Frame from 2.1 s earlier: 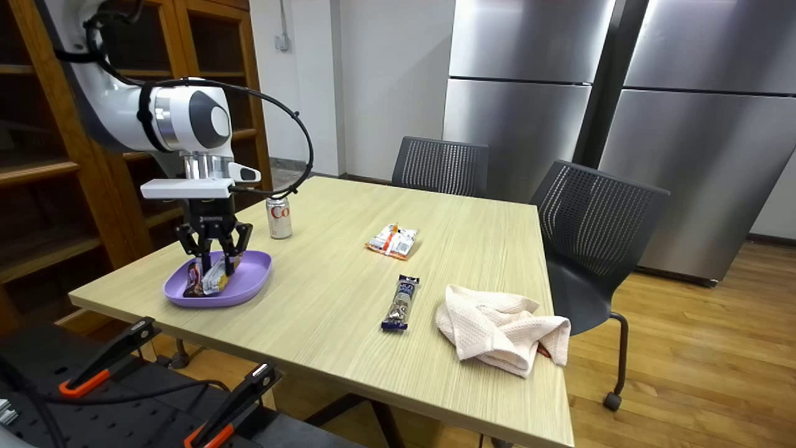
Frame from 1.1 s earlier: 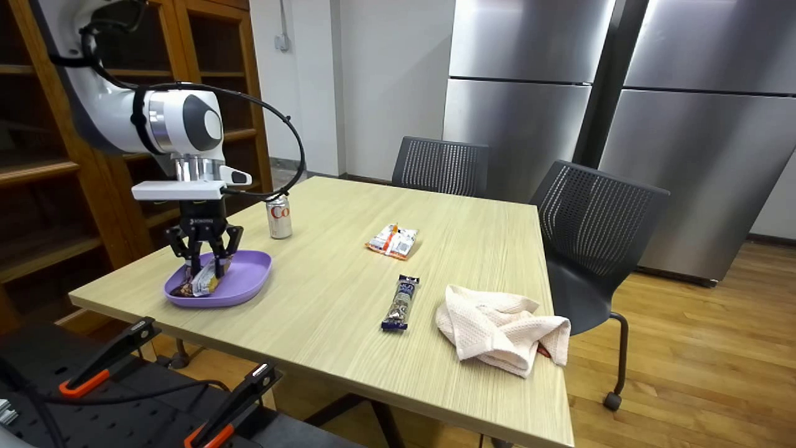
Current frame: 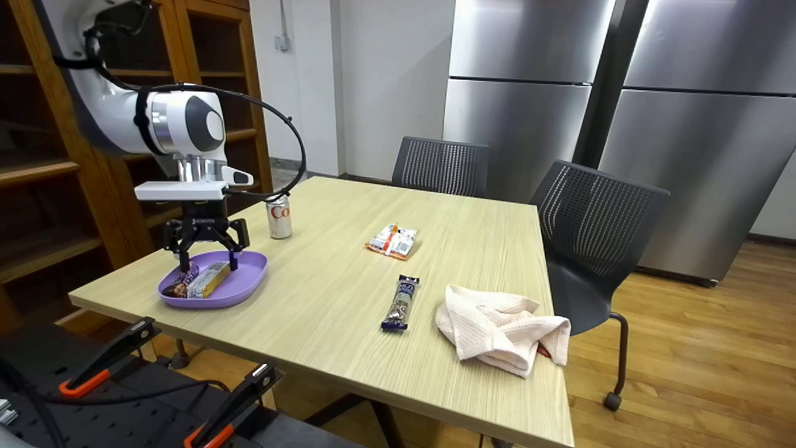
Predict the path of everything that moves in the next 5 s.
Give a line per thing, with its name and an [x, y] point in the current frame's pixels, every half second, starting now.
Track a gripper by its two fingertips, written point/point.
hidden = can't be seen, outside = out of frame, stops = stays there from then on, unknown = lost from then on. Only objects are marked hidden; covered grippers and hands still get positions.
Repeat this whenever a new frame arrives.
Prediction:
gripper: [232, 269]/[187, 271] [247, 262]/[203, 262] [272, 259]/[229, 258] [298, 263]/[257, 259] [327, 268]/[285, 262] [357, 271]/[315, 264] [366, 274]/[325, 266] [369, 278]/[327, 270] [381, 285]/[341, 277] [398, 290]/[358, 281] [410, 293]/[371, 285]

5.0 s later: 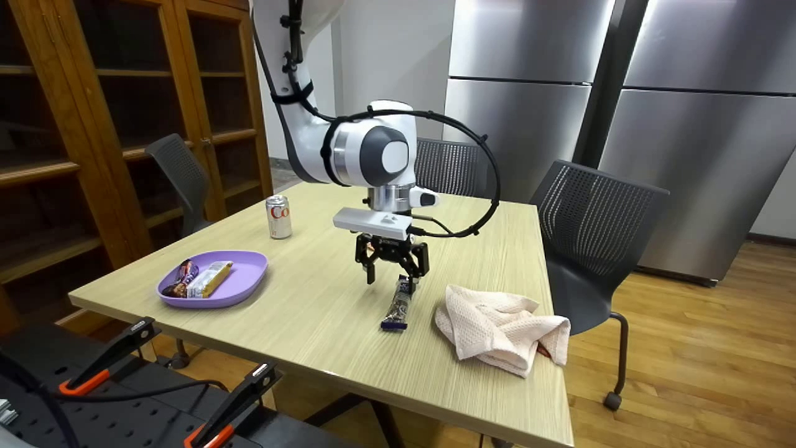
dark blue nut bar: [400, 304] [400, 304] [395, 303] [389, 302] [382, 295] [365, 282] [341, 268] [316, 260] [293, 256] [272, 255] [255, 256]
gripper: [410, 293]/[371, 285] [418, 297]/[380, 289] [413, 299]/[386, 293] [404, 296]/[390, 293] [400, 292]/[386, 289] [381, 276]/[367, 274] [356, 261]/[342, 260] [330, 253]/[316, 252] [308, 247]/[294, 247] [287, 246]/[274, 246] [271, 246]/[257, 246]

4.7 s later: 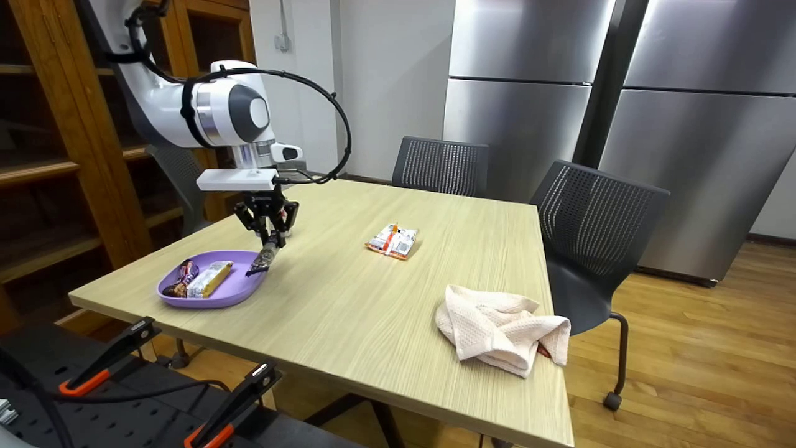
dark blue nut bar: [265, 255] [251, 257] [243, 265] [237, 271] [231, 276] [237, 277] stops
gripper: [281, 246]/[268, 246] [267, 247]/[253, 247] [260, 255]/[246, 255] [252, 262]/[238, 262] [249, 266]/[234, 267] [257, 264]/[226, 265] [270, 257]/[231, 257] [297, 254]/[259, 252] [324, 255]/[287, 253] [350, 260]/[313, 256] [373, 267]/[336, 263]

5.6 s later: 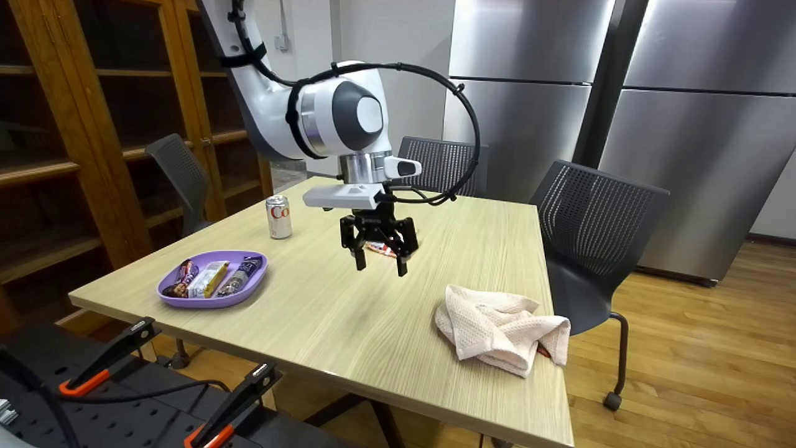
gripper: [401, 274]/[362, 270] [422, 287]/[381, 281] [443, 295]/[401, 289] [463, 303]/[420, 297] [478, 307]/[434, 302] [490, 312]/[445, 308] [503, 311]/[456, 309] [513, 307]/[465, 308] [504, 310]/[462, 311] [486, 315]/[473, 315] [476, 312]/[475, 312]

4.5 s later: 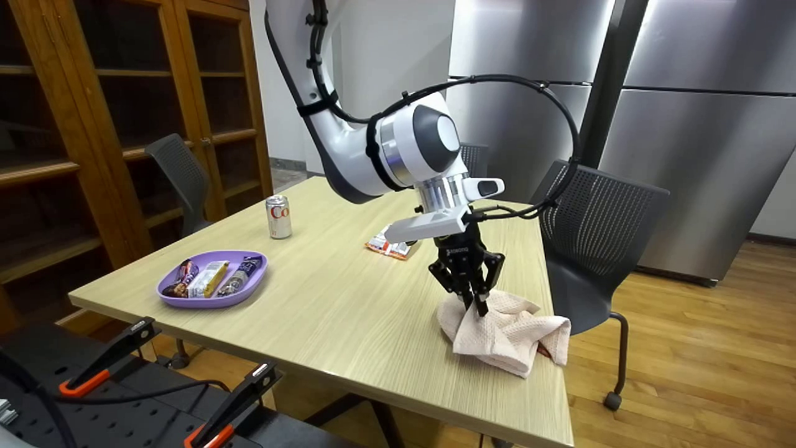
pale pink towel: [501, 329] [501, 329] [498, 327] [488, 324] [475, 325] [462, 319] [444, 312] [422, 304] [400, 296] [379, 289] [350, 282]
gripper: [485, 315]/[473, 315] [475, 312]/[474, 312] [461, 307]/[460, 307] [433, 301]/[432, 301] [413, 293]/[412, 293] [396, 286]/[396, 286] [379, 278]/[379, 278] [361, 270]/[360, 270] [340, 265]/[339, 265] [320, 261]/[319, 261] [294, 256]/[294, 257]

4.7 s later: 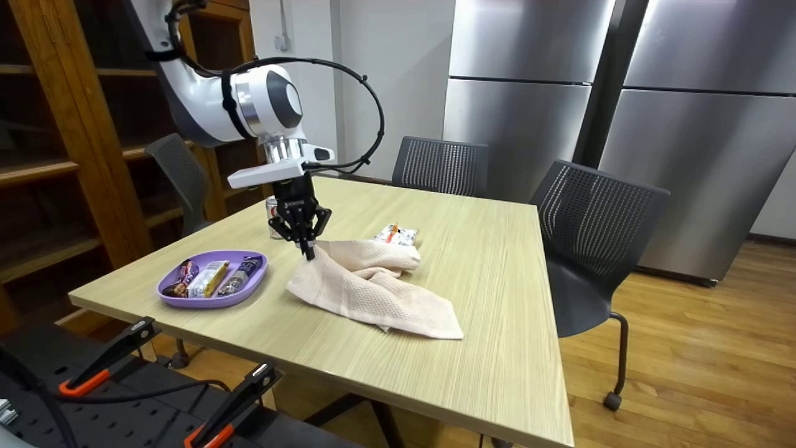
pale pink towel: [369, 286] [333, 277] [297, 269] [260, 265] [232, 264] [217, 266] [214, 267] [211, 266] [206, 265] [202, 265] [197, 267]
gripper: [310, 259]/[309, 259] [278, 253]/[277, 253] [239, 243]/[239, 244] [196, 242]/[195, 243] [161, 240]/[160, 240] [145, 240]/[144, 240] [140, 245]/[139, 246] [139, 238]/[138, 238] [130, 234]/[129, 234] [122, 233]/[121, 233] [116, 233]/[115, 234]

